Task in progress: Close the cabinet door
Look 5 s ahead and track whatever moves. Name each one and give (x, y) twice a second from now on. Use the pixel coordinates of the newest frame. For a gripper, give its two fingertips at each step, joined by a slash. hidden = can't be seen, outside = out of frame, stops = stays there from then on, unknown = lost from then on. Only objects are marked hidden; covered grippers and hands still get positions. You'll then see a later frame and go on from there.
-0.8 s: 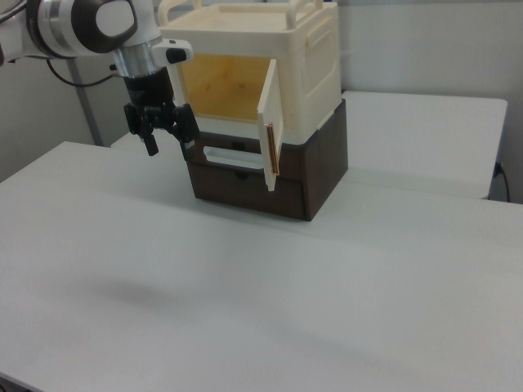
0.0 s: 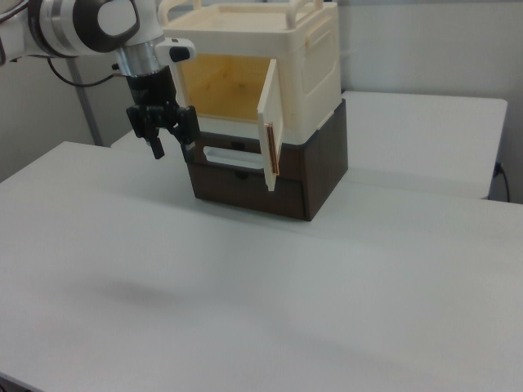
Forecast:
cream cabinet door with copper handle: (272, 122) (272, 122) (272, 122) (272, 122) (272, 122) (270, 122) (266, 122) (241, 108) (223, 96) (230, 89) (230, 89)
gripper: (191, 160)/(162, 157) (180, 161)/(180, 161) (191, 143)/(190, 143) (214, 105)/(214, 105) (254, 84)/(253, 84) (288, 106)/(287, 106) (270, 108)/(270, 108) (226, 95)/(225, 95) (230, 87)/(230, 87) (229, 70)/(229, 70) (231, 71)/(231, 71)

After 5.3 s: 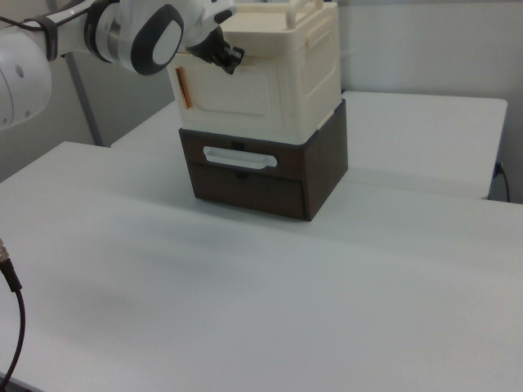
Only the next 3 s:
gripper: (232, 71)/(231, 71) (234, 65)/(234, 65) (228, 93)/(227, 93) (199, 130)/(199, 130) (176, 147)/(175, 147) (192, 153)/(172, 150) (206, 150)/(167, 146)

